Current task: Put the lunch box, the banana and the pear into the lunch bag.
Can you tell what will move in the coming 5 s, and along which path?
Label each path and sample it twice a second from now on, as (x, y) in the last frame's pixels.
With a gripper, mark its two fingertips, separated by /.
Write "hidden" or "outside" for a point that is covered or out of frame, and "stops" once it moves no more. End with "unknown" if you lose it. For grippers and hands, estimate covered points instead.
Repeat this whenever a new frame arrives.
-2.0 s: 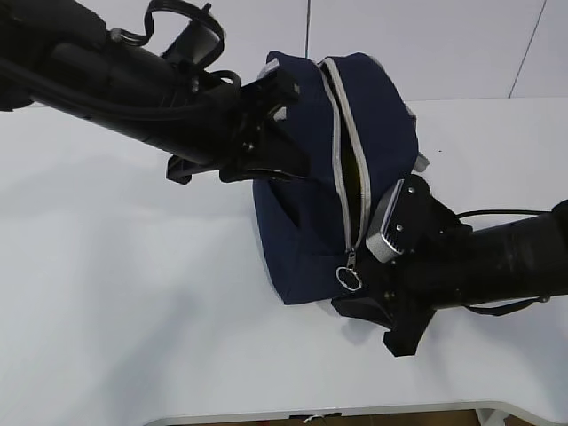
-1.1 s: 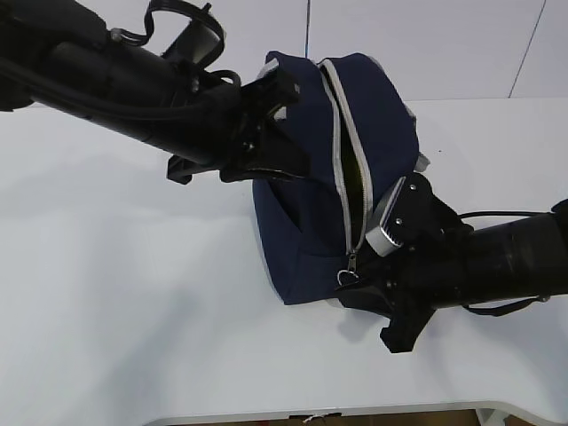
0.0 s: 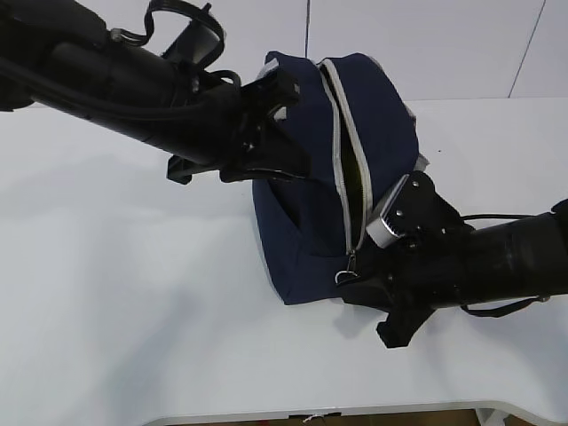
robot's right gripper: (341, 295)/(341, 294) (343, 307)/(343, 305) (350, 291)/(351, 290) (361, 296)/(361, 295) (363, 276)/(364, 274) (370, 271)/(370, 269) (369, 247)/(370, 246) (358, 209)/(359, 208) (358, 170)/(359, 169) (353, 142)/(354, 142) (352, 129)/(353, 129)

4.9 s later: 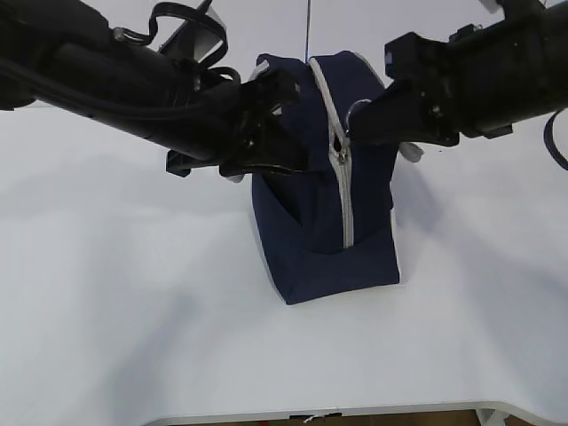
robot's left gripper: (302, 164)/(303, 164) (302, 160)/(303, 160) (300, 160)/(301, 159) (269, 115)/(308, 101) (234, 138)/(273, 145) (251, 157)/(291, 174) (253, 162)/(291, 180) (279, 175)/(293, 183) (291, 178)/(292, 178) (292, 181)/(292, 181) (292, 182)/(293, 182)
robot's right gripper: (352, 130)/(353, 130) (345, 105)/(347, 105) (337, 107)/(338, 108) (346, 124)/(348, 124) (346, 119)/(347, 119) (346, 117)/(348, 117) (347, 124)/(348, 124) (347, 128)/(348, 128) (347, 98)/(349, 98) (336, 59)/(337, 60) (321, 36)/(322, 36)

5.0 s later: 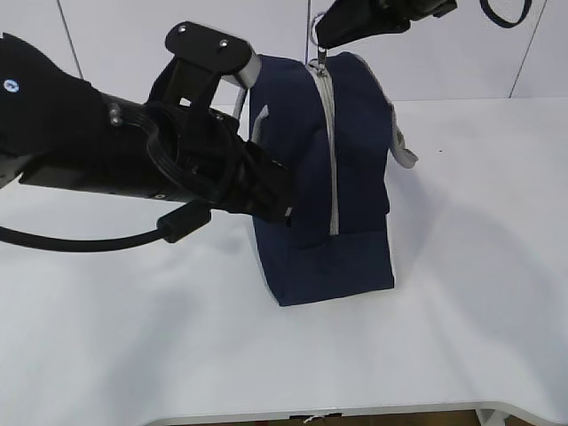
navy and white lunch bag: (320, 177) (323, 178) (326, 183) (327, 192) (325, 198) (316, 197) (308, 185) (307, 174) (310, 170) (305, 169) (302, 169)
robot's left gripper: (292, 182)/(293, 182) (294, 191)/(294, 191) (298, 215)/(298, 215) (299, 247)/(299, 247) (288, 251)/(288, 251) (268, 233)/(269, 234) (237, 186)/(237, 186) (214, 116)/(214, 116) (219, 96)/(219, 96) (218, 93)/(218, 93) (178, 72)/(198, 87)
robot's right gripper: (321, 35)/(323, 36) (304, 32)/(305, 32) (296, 44)/(297, 44) (293, 55)/(294, 55) (312, 63)/(313, 63) (332, 60)/(332, 60) (339, 84)/(340, 83) (389, 98)/(390, 98) (400, 96)/(402, 96) stops

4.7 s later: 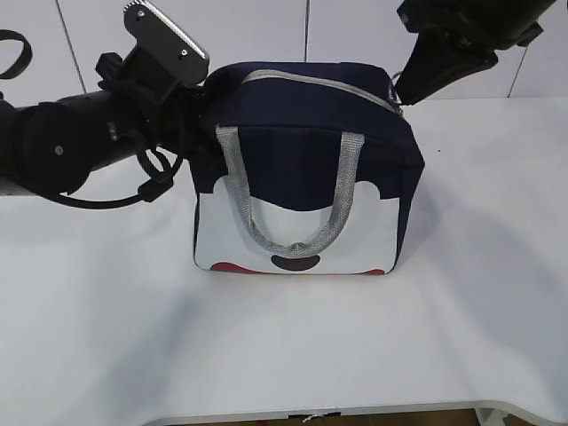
navy and white lunch bag: (304, 169) (301, 169) (298, 169) (295, 169) (294, 169) (293, 169) (292, 169) (292, 169) (292, 169) (288, 170) (281, 169)
robot's left gripper: (217, 96)/(219, 98) (147, 60)/(170, 76) (119, 39)/(145, 58) (155, 70)/(176, 97) (243, 97)/(247, 137) (294, 106)/(294, 150) (291, 112)/(292, 130) (287, 115)/(287, 116) (287, 114)/(287, 114) (285, 106)/(285, 107) (278, 104)/(278, 105)
robot's right gripper: (398, 95)/(399, 95) (396, 94)/(398, 94) (398, 87)/(399, 87) (398, 78)/(399, 78) (398, 78)/(399, 78) (396, 78)/(398, 78) (398, 73)/(399, 73) (412, 68)/(414, 68) (426, 62)/(427, 63) (425, 75)/(427, 76) (422, 76)/(423, 77)

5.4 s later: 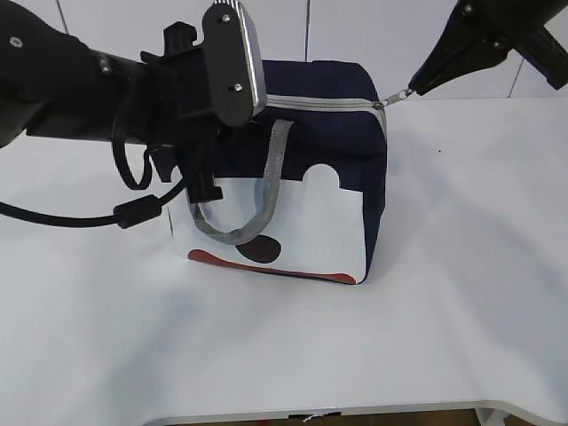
navy and white lunch bag: (273, 170) (271, 170) (270, 172) (267, 172) (261, 170) stops
robot's left gripper: (255, 125)/(255, 125) (248, 113)/(248, 113) (248, 114)/(248, 114) (244, 113)/(244, 113) (243, 112)/(243, 112) (242, 112)/(243, 112) (242, 111)/(242, 112) (237, 91)/(242, 109) (213, 15)/(232, 69) outside/(206, 68) (36, 79)/(30, 141)
robot's right gripper: (419, 82)/(420, 84) (429, 114)/(431, 115) (425, 182)/(426, 183) (401, 203)/(403, 204) (386, 207)/(387, 208) (374, 200)/(394, 204) (387, 171)/(403, 154) (415, 165)/(417, 134) (424, 153)/(424, 119) (442, 124)/(441, 85) (487, 64)/(487, 13)

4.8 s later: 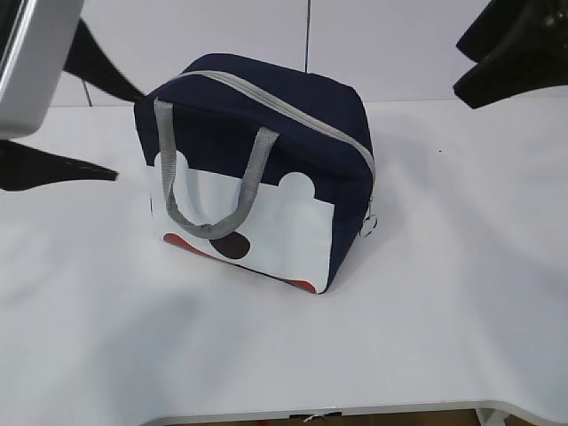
robot's left gripper: (127, 100)/(109, 164) outside outside stops
robot's right gripper: (464, 92)/(464, 47) (527, 19)/outside outside outside stops

